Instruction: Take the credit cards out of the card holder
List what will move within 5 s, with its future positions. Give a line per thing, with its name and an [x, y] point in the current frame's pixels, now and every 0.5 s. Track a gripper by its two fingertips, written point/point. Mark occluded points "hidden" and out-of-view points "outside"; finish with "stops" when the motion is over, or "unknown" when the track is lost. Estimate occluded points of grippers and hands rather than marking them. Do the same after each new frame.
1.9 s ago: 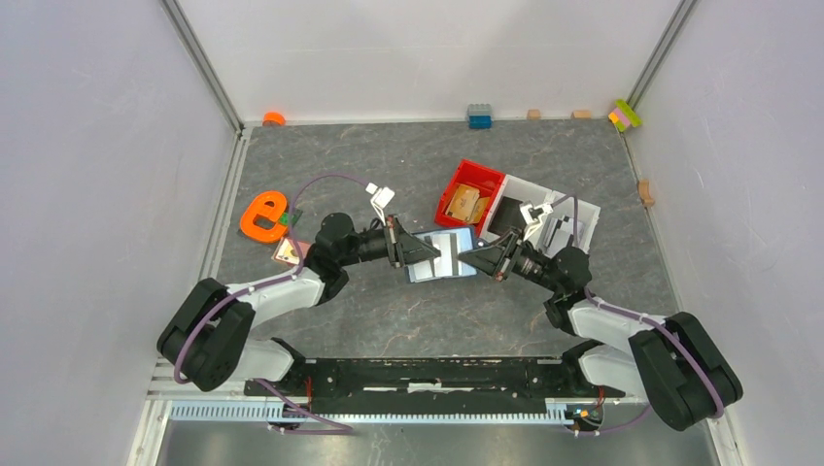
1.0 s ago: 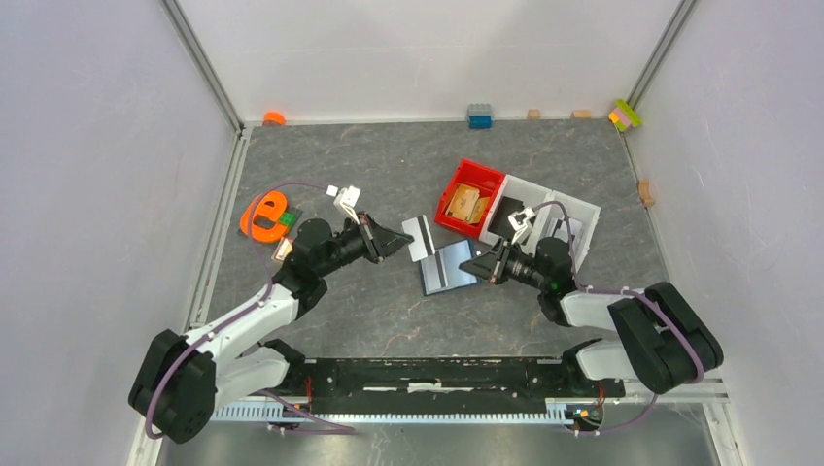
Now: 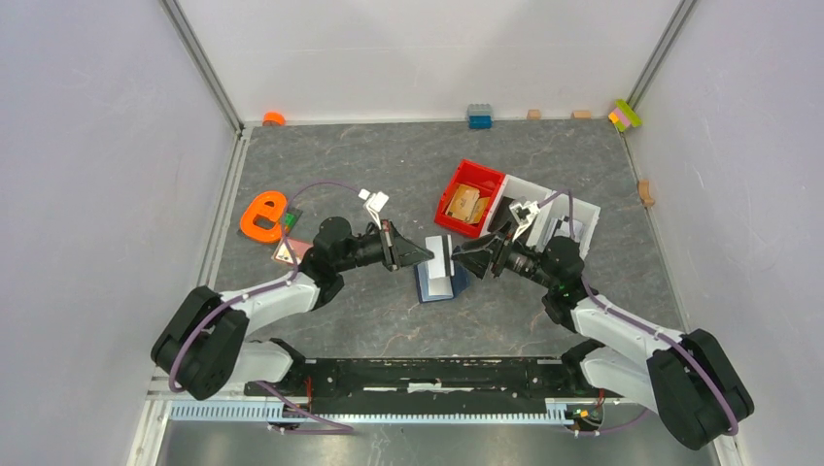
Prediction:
white credit card with black stripe: [439, 256] [443, 259] [466, 240] hidden hidden [563, 239] stops
robot's left gripper: [433, 254]/[433, 254] [438, 255]/[438, 255] [421, 245]/[429, 248] [412, 244]/[421, 246] [411, 243]/[421, 245] [410, 243]/[419, 245] [408, 248]/[420, 247] [408, 249]/[419, 248] [398, 232]/[410, 231] [391, 233]/[404, 232] [390, 235]/[403, 234]
robot's right gripper: [452, 255]/[461, 244] [446, 259]/[447, 256] [461, 246]/[461, 246] [538, 224]/[538, 224] [568, 230]/[568, 230] [547, 229]/[561, 236] [514, 216]/[543, 218] [453, 255]/[478, 242] [409, 281]/[437, 262] [425, 279]/[454, 260] [424, 283]/[450, 265]

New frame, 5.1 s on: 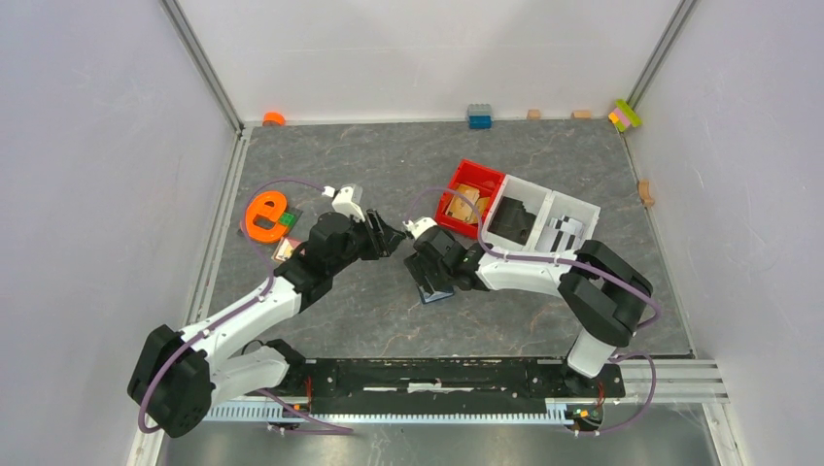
blue card holder: [434, 281] [437, 280] [443, 277] [454, 263] [448, 259] [443, 258] [441, 261] [439, 256] stops
robot's left gripper: [390, 235]/[403, 234] [391, 237]/[404, 236] [399, 249]/[413, 248] [423, 256]/[437, 256] [444, 255]/[444, 255] [434, 255]/[435, 255] [434, 261]/[435, 261] [429, 257]/[430, 257] [425, 254]/[426, 254] stops
robot's right gripper: [425, 284]/[447, 269] [434, 276]/[442, 272] [454, 269]/[457, 268] [464, 258]/[465, 258] [458, 256]/[462, 254] [436, 264]/[457, 251] [428, 270]/[454, 254] [444, 256]/[476, 245] [479, 232]/[517, 228] [444, 261]/[473, 242] [450, 251]/[473, 239]

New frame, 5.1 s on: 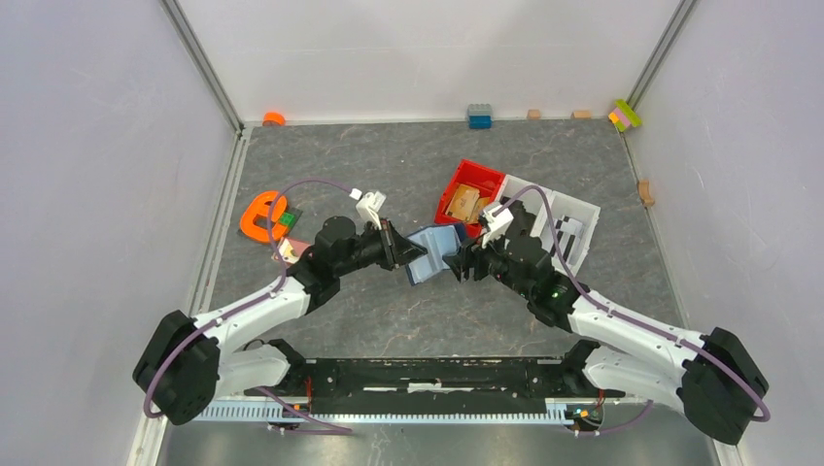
blue card holder: [436, 254] [441, 255] [448, 255] [446, 259] [445, 263] [445, 266] [445, 268] [445, 267] [445, 267] [443, 265] [440, 260]
robot's right gripper: [443, 255]/[464, 242] [442, 255]/[444, 253] [449, 255]/[451, 254] [448, 263]/[450, 261] [433, 271]/[448, 256] [434, 269]/[446, 259] [443, 264]/[445, 263] [443, 263]/[446, 262] [457, 249]/[483, 242] [440, 264]/[466, 247] [445, 256]/[477, 242]

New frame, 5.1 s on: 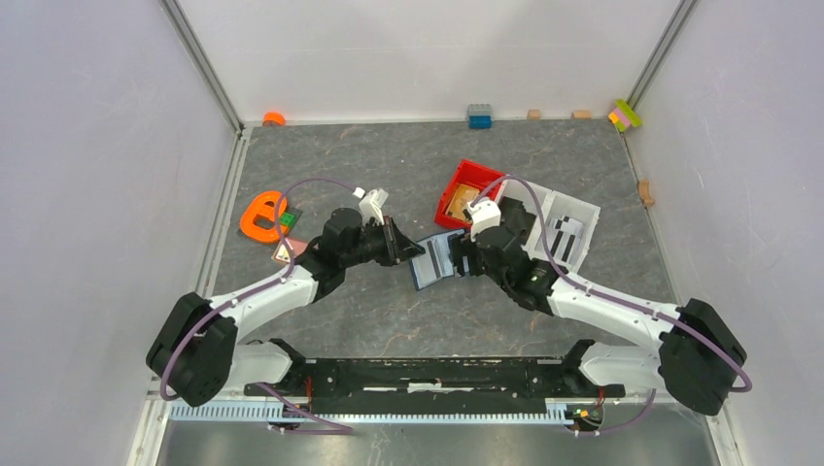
blue card holder: [439, 259] [434, 256] [433, 255] [437, 254] [440, 253] [441, 250] [439, 250] [434, 250] [436, 250] [443, 247] [451, 245]
robot's right gripper: [452, 253]/[481, 242] [455, 248]/[486, 237] [444, 257]/[470, 242] [453, 254]/[456, 252] [454, 253]/[455, 253] [454, 255]/[455, 254] [461, 250]/[474, 245] [457, 252]/[468, 242] [451, 257]/[460, 245] [441, 263]/[446, 257] [447, 257]/[453, 250]

